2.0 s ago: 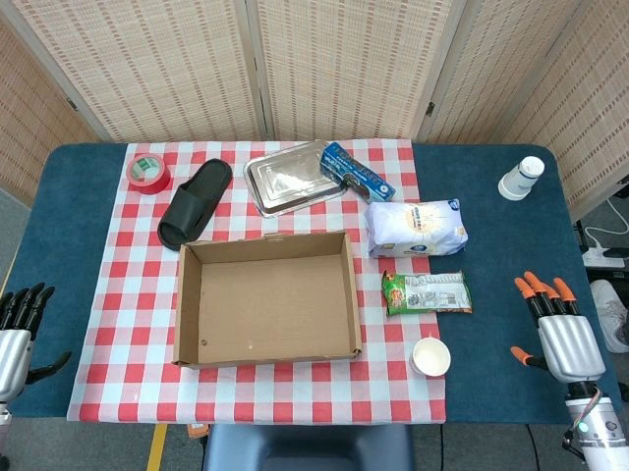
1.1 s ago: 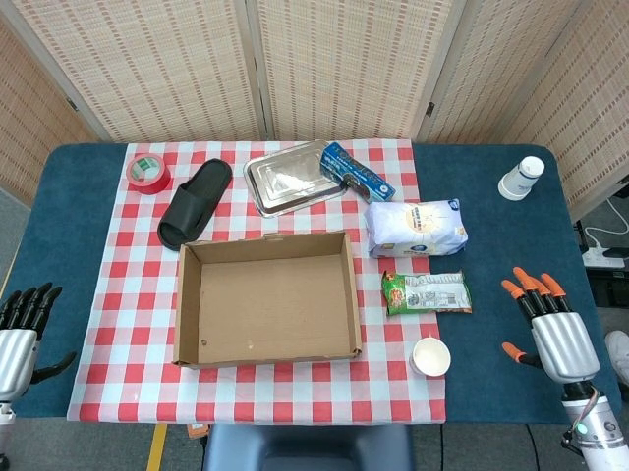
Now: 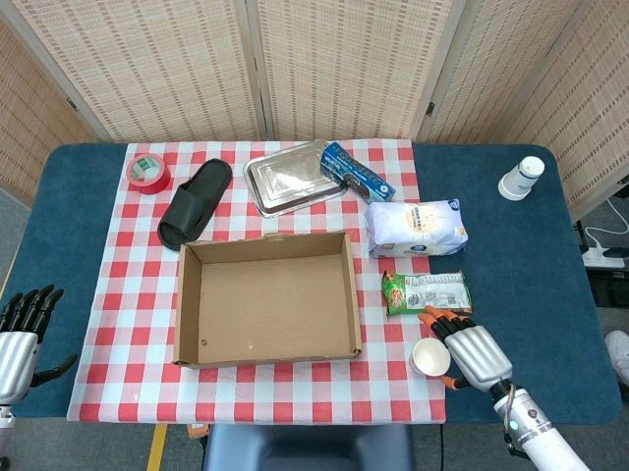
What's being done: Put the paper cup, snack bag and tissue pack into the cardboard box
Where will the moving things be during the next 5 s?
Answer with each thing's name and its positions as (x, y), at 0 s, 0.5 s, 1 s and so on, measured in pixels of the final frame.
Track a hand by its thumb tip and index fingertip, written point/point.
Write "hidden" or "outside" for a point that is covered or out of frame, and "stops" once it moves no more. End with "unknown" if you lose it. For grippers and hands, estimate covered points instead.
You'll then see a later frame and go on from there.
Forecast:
white paper cup: (429, 357) (429, 357) (429, 356) (429, 349) (435, 315) (339, 290) (293, 294) (259, 309) (255, 314) stops
left robot hand: (77, 356)/(63, 290) (77, 356)/(63, 290) (77, 356)/(64, 290) (77, 356)/(63, 290) (76, 356)/(63, 290) (76, 355)/(64, 290) (72, 354)/(57, 288) (68, 352)/(53, 287) stops
right robot hand: (441, 378)/(420, 315) (430, 380)/(407, 327) (422, 375)/(408, 336) (420, 365)/(412, 335) (425, 331)/(420, 299) (334, 308)/(324, 276) (292, 317)/(267, 271) (303, 312)/(266, 249) (405, 306)/(376, 240) (443, 312)/(430, 266) (448, 332)/(428, 280)

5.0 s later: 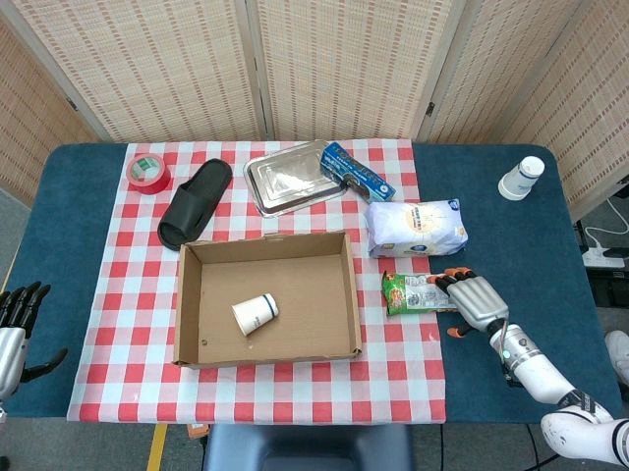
white paper cup: (255, 314) (255, 314) (255, 314) (255, 314) (255, 314) (255, 314) (255, 314) (255, 314) (245, 308) (217, 291) (217, 291)
green snack bag: (427, 293) (427, 293) (427, 293) (424, 294) (423, 292) (414, 275) (368, 251) (306, 258) (284, 284) (275, 317) (275, 317)
right robot hand: (448, 332)/(428, 280) (440, 322)/(422, 271) (438, 317)/(425, 267) (434, 318)/(420, 276) (433, 311)/(421, 278) (426, 293)/(417, 262) (382, 272)/(376, 235) (321, 280)/(313, 241) (309, 287)/(292, 242) (323, 280)/(291, 212) (441, 255)/(422, 188)

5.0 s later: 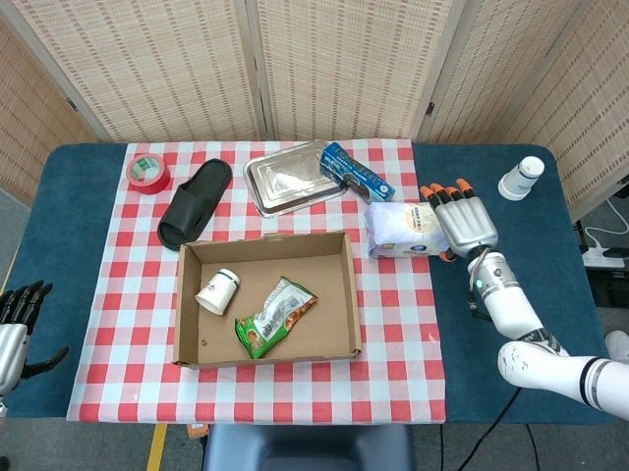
lavender tissue pack: (416, 229) (416, 229) (416, 229) (416, 229) (418, 231) (412, 207) (339, 197) (268, 250) (257, 286) (257, 292) (257, 293)
right robot hand: (441, 255)/(422, 188) (445, 246)/(429, 184) (430, 249)/(415, 191) (425, 254)/(408, 199) (424, 249)/(413, 207) (423, 228)/(413, 182) (361, 222)/(346, 169) (298, 270)/(274, 217) (285, 295)/(258, 243) (291, 281)/(257, 214) (383, 226)/(371, 151)

